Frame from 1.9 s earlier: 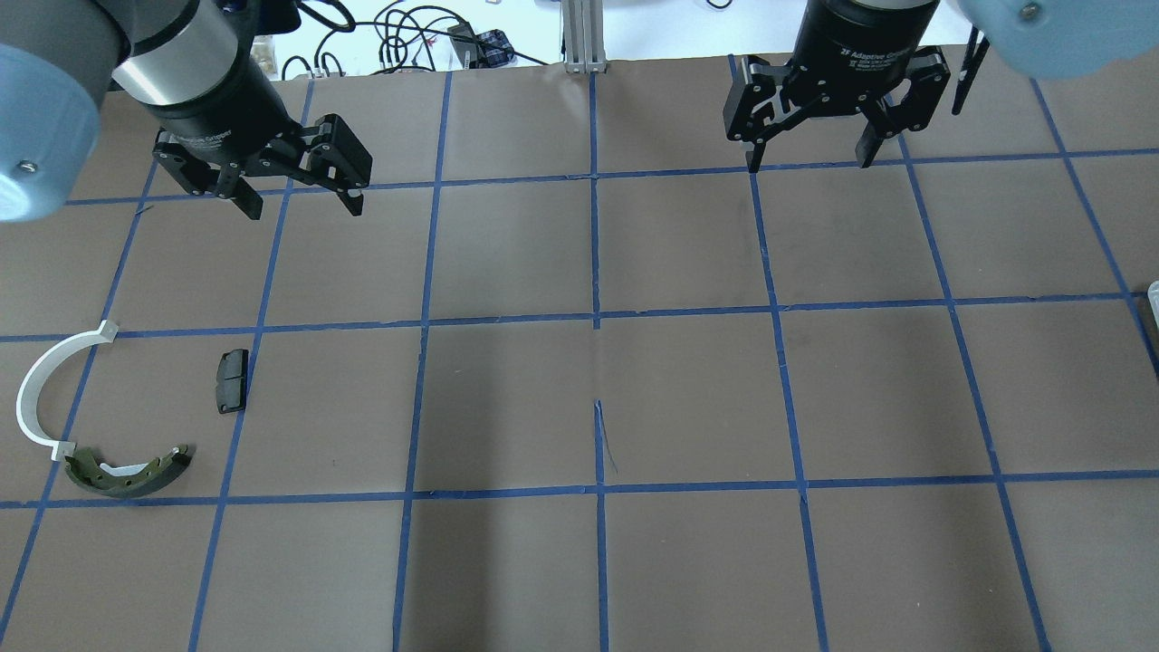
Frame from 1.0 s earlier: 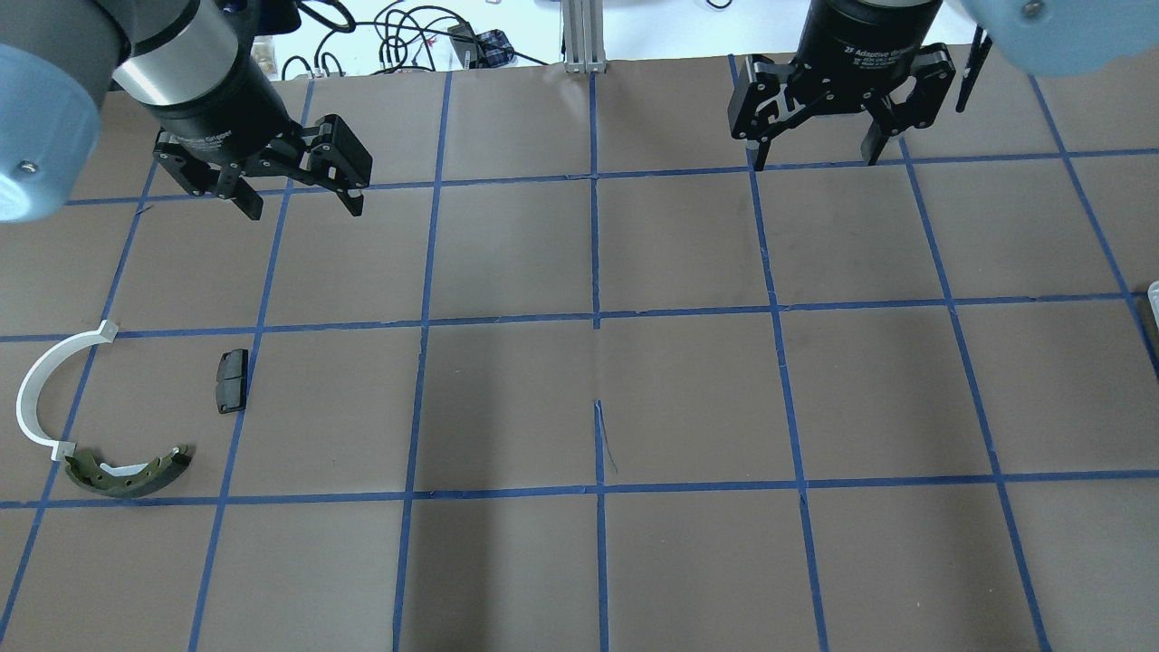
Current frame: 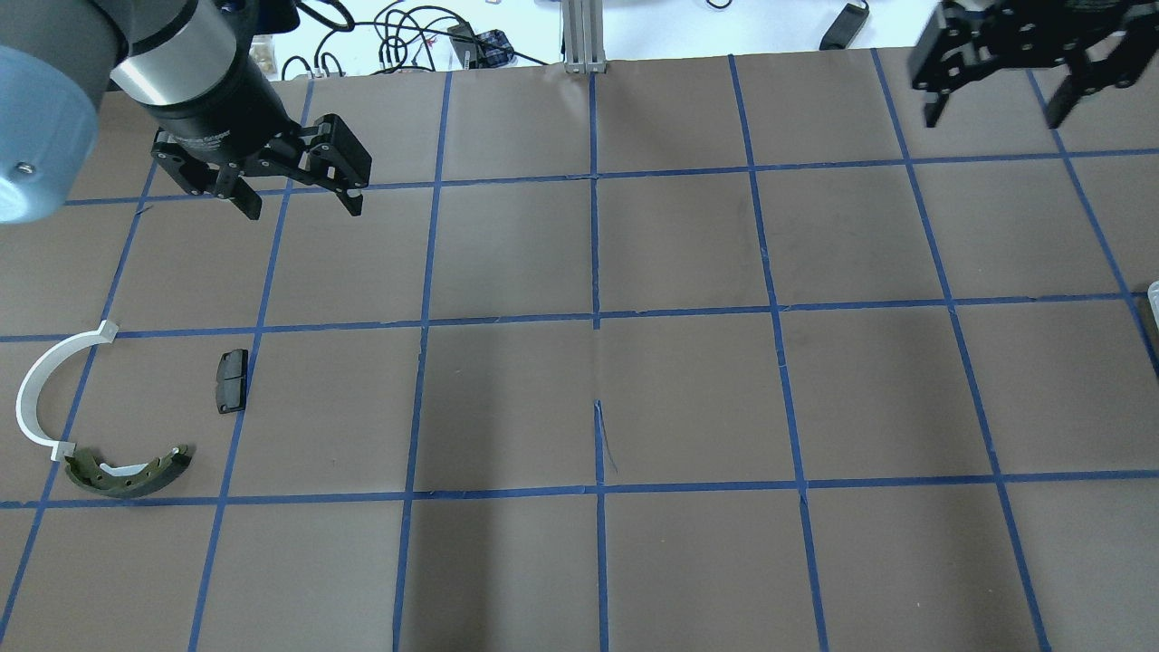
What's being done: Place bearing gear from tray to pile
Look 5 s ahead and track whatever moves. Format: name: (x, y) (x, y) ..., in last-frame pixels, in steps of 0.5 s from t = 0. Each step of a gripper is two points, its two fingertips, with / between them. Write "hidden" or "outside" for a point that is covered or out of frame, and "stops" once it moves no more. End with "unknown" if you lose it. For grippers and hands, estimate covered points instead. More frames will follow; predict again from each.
robot's right gripper: (942, 119)/(1057, 118) outside outside outside outside outside outside outside outside (1133, 281)/(1145, 283) (918, 308)/(930, 312)

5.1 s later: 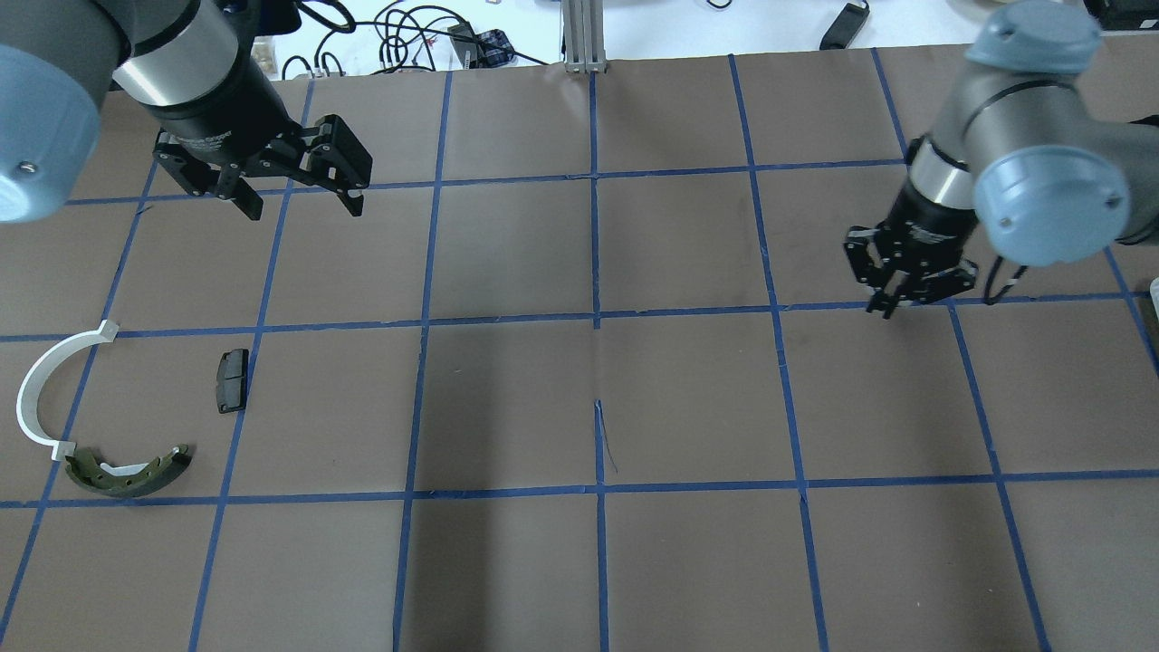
small black bearing gear: (880, 312) (726, 312) (638, 329) (596, 338) stops
robot's left gripper: (264, 213)/(357, 209) (264, 214)/(357, 210) (268, 224)/(359, 220) (269, 216)/(360, 214) (323, 224)/(407, 214) (453, 257)/(530, 252) (534, 319)/(603, 319) (557, 336)/(621, 333) (581, 351)/(641, 348) (580, 341)/(631, 338) (569, 339)/(618, 334)
robot's right gripper: (874, 306)/(885, 310) (681, 295)/(689, 302) (586, 306)/(592, 316) (587, 274)/(623, 322) (713, 243)/(778, 273) (918, 239)/(999, 244) (1126, 294)/outside outside outside outside outside

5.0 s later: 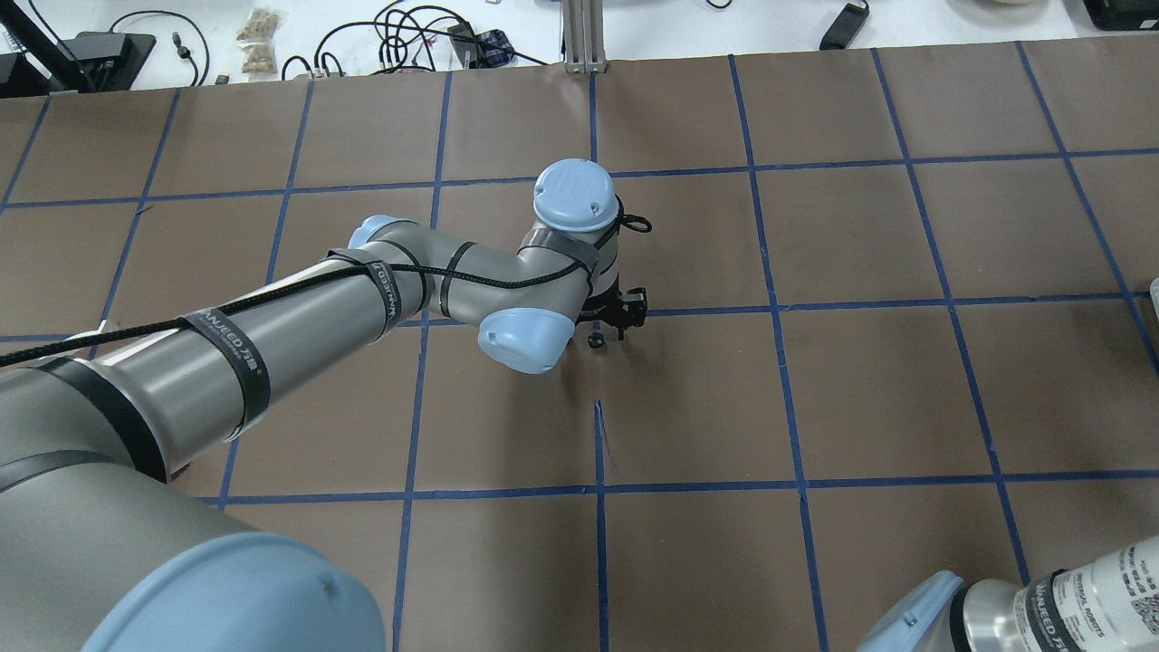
small black bearing gear: (596, 340) (596, 340) (593, 339) (565, 321) hidden hidden hidden hidden (181, 355) (181, 355) hidden
small black bearing gear: hidden hidden hidden hidden (809, 324) (729, 324) (649, 324) (578, 324) stops
robot's left gripper: (569, 338)/(618, 334) (575, 347)/(613, 343) (583, 344)/(600, 342) (533, 315)/(550, 313) (381, 289)/(399, 289) (249, 315)/(266, 316) (170, 340)/(186, 341) (162, 357)/(177, 359) (157, 325)/(207, 330) (285, 273)/(347, 274) (445, 274)/(509, 267)
robot's right gripper: outside outside (1155, 319)/outside (989, 322)/(1009, 328) (773, 312)/(788, 323) (610, 305)/(620, 318) (581, 308)/(592, 324) (594, 252)/(640, 297) (714, 136)/(794, 166) (793, 125)/(891, 132) (802, 154)/(902, 155)

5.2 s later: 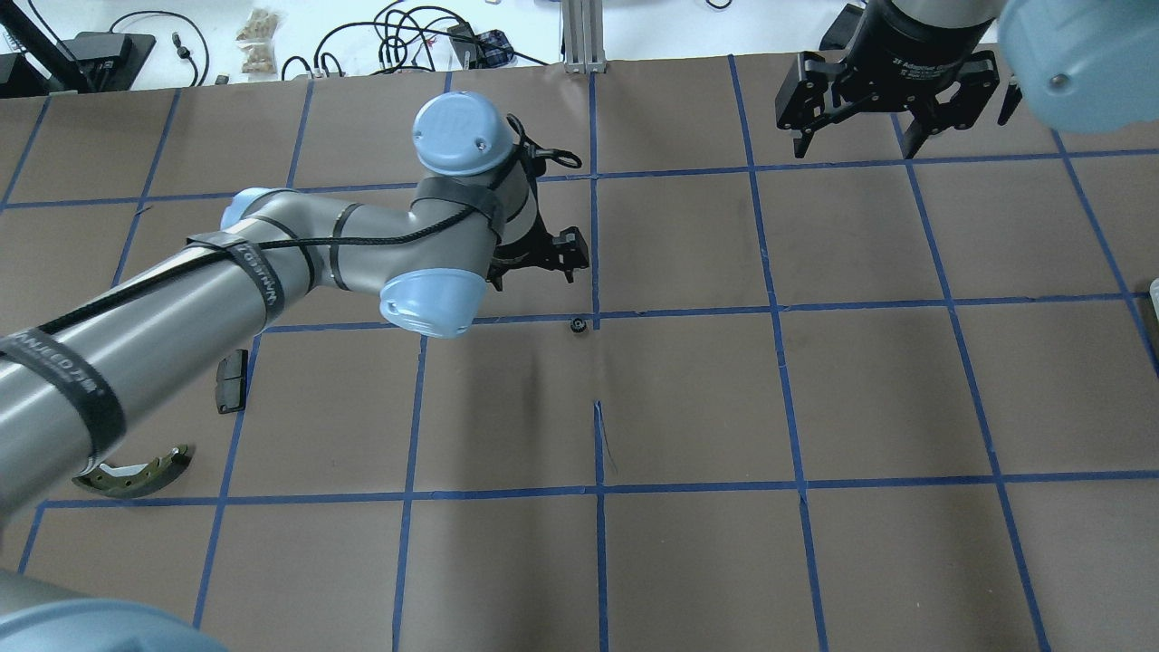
small black bearing gear: (578, 324) (578, 324) (578, 324) (578, 322) (578, 319) hidden hidden hidden hidden hidden (148, 377)
robot's left gripper: (500, 284)/(564, 276) (543, 322)/(605, 313) (550, 330)/(606, 322) (568, 328)/(592, 325) (551, 308)/(567, 306) (389, 268)/(407, 268) (216, 292)/(234, 293) (123, 351)/(138, 353) (131, 375)/(145, 378) (119, 362)/(152, 368) (134, 286)/(173, 297)

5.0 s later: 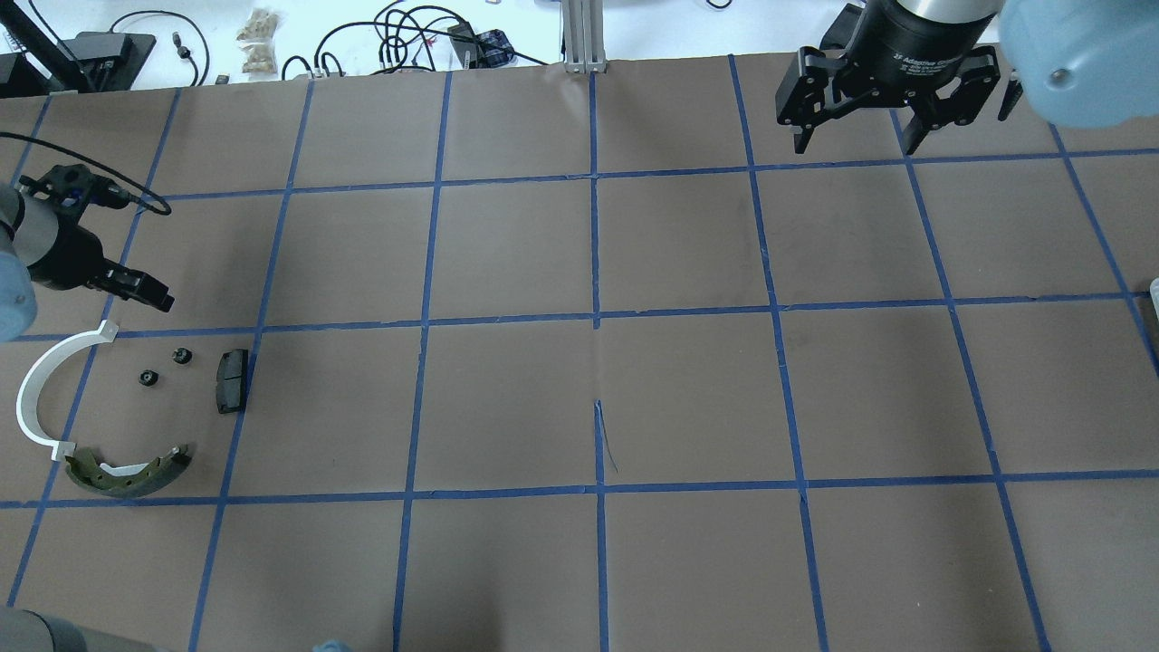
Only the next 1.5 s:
robot's left gripper: (130, 295)/(169, 306) (203, 199)/(250, 207) (264, 197)/(326, 202) (288, 211)/(355, 210)

